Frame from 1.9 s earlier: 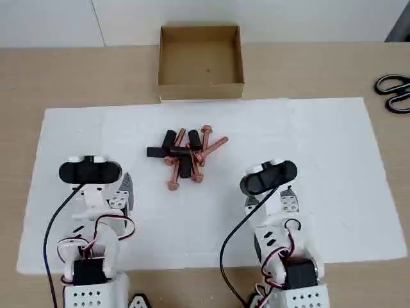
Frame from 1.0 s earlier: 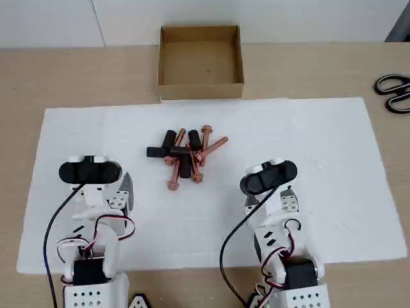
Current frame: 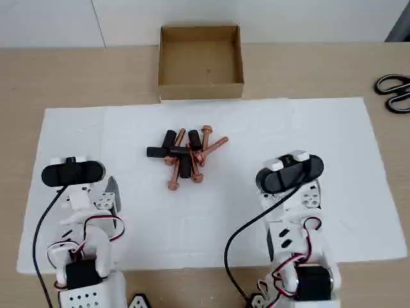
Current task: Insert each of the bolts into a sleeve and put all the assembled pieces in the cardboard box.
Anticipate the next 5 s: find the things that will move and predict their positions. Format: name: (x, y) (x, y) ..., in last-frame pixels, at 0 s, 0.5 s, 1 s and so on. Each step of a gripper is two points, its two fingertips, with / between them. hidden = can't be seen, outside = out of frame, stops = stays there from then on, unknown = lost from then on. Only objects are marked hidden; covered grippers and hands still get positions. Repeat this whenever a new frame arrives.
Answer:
right gripper: (264, 177)/(307, 171) (242, 158)/(280, 153) (220, 140)/(252, 134) (195, 140)/(224, 133) (187, 141)/(215, 134) (185, 146)/(210, 139) (185, 147)/(209, 140) (185, 146)/(205, 140) (183, 145)/(199, 141) (187, 144)/(200, 141) (188, 143)/(201, 139)

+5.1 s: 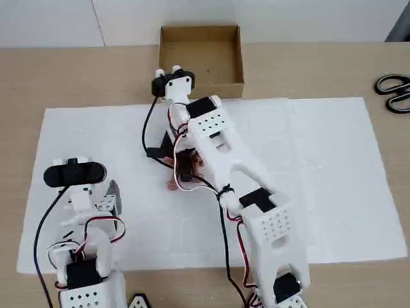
black sleeve: hidden (215, 131) (252, 150) (250, 166) (245, 168) (243, 169) (246, 168) (253, 165) (266, 159) (282, 160) (291, 162)
left gripper: (104, 182)/(113, 180) (104, 182)/(113, 180) (104, 184)/(113, 181) (104, 184)/(113, 181) (104, 184)/(113, 181) (104, 184)/(113, 181) (103, 182)/(112, 179) (99, 172)/(108, 168) (113, 152)/(124, 150) (154, 137)/(166, 138) (183, 131)/(198, 131)
right gripper: (188, 142)/(201, 139) (208, 133)/(222, 130) (245, 151)/(259, 150) (243, 167)/(256, 165) (239, 169)/(252, 167) (237, 171)/(250, 168) (239, 170)/(253, 167) (247, 166)/(260, 164) (259, 160)/(273, 158) (275, 160)/(289, 160) (284, 162)/(298, 163)

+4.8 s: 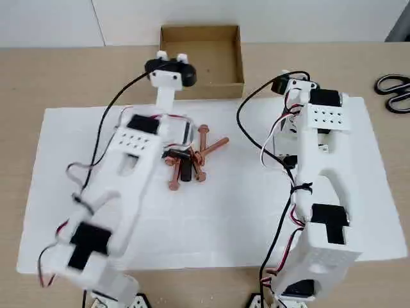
black sleeve: (291, 162) (291, 163) (291, 163) (291, 163) (291, 163) (291, 163) (287, 153) (281, 137) (274, 121) (266, 135) (256, 142)
copper bolt: (203, 144) (203, 144) (203, 144) (203, 144) (204, 137) (205, 130) (196, 119) (181, 107) (165, 96) (152, 94) (152, 88)
copper bolt: (211, 149) (211, 149) (211, 149) (211, 149) (213, 152) (215, 155) stops
left gripper: (175, 131)/(188, 132) (195, 131)/(212, 131) (195, 135)/(213, 135) (199, 137)/(213, 136) (200, 130)/(212, 129) (201, 122)/(210, 122) (193, 111)/(201, 111) (177, 99)/(185, 99) (161, 87)/(170, 87) (149, 85)/(157, 85) (148, 79)/(157, 79)
right gripper: (284, 161)/(298, 162) (284, 162)/(298, 164) (284, 162)/(298, 164) (284, 162)/(298, 164) (284, 162)/(298, 164) (284, 162)/(298, 164) (280, 154)/(294, 154) (273, 139)/(288, 138) (266, 124)/(282, 122) (258, 137)/(274, 134) (249, 142)/(264, 139)

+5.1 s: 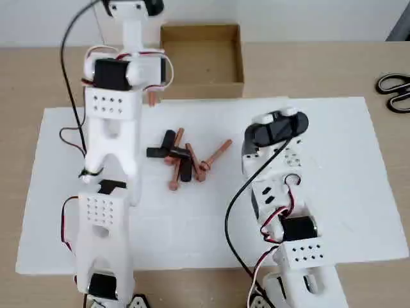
black sleeve: (254, 142) (244, 147) (232, 150) (226, 151) (221, 154) (218, 158) (216, 160) stops
copper bolt: (152, 84) (143, 51) (156, 116) (173, 100) (186, 97) (195, 104) (202, 115) (204, 123) (209, 127) (211, 129) (211, 135)
left gripper: (148, 74)/(156, 74) (138, 42)/(148, 42) (152, 104)/(161, 105) (169, 90)/(178, 91) (182, 89)/(192, 90) (192, 98)/(201, 99) (198, 110)/(208, 110) (201, 118)/(210, 119) (205, 123)/(214, 123) (208, 126)/(217, 126) (207, 131)/(217, 132)
right gripper: (247, 142)/(261, 139) (237, 146)/(251, 143) (225, 150)/(239, 146) (218, 151)/(233, 148) (213, 154)/(228, 151) (209, 158)/(225, 155) (208, 161)/(223, 156) stops

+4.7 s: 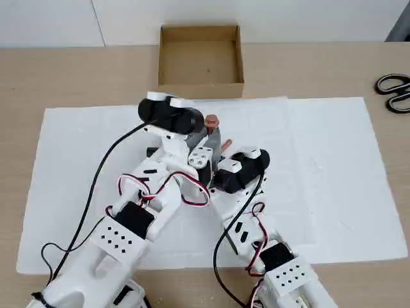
black sleeve: (214, 162) (214, 162) (213, 162) (214, 162) (216, 162) (242, 149) (228, 90) (218, 57) hidden hidden hidden
copper bolt: (211, 130) (211, 138) (210, 146) (212, 153) (215, 158) (242, 146) (228, 86) (218, 54) (217, 54) (217, 62) hidden
left gripper: (208, 126)/(217, 127) (207, 134)/(217, 136) (206, 142)/(216, 145) (194, 139)/(210, 141) (176, 127)/(201, 129) (104, 142)/(129, 135) (96, 144)/(120, 136) stops
right gripper: (207, 163)/(221, 158) (206, 163)/(221, 158) (206, 163)/(220, 158) (206, 163)/(221, 158) (207, 162)/(223, 158) (234, 150)/(249, 146) (221, 92)/(235, 88) (211, 59)/(225, 56) (210, 55)/(227, 51) (209, 57)/(234, 52) (210, 51)/(237, 48)

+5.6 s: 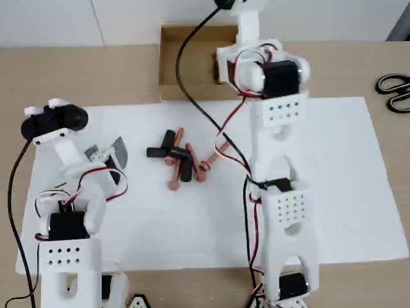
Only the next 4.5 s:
left gripper: (96, 144)/(120, 136) (96, 144)/(120, 136) (85, 146)/(107, 135) (66, 149)/(85, 133) (63, 152)/(80, 135) (63, 155)/(80, 138) stops
right gripper: (224, 54)/(255, 50) (234, 71)/(267, 66) (213, 119)/(241, 109) (182, 155)/(203, 139) (176, 163)/(193, 144) (176, 164)/(189, 144) (176, 164)/(187, 144) (177, 162)/(186, 146) (180, 160)/(186, 148) (182, 154)/(189, 141)

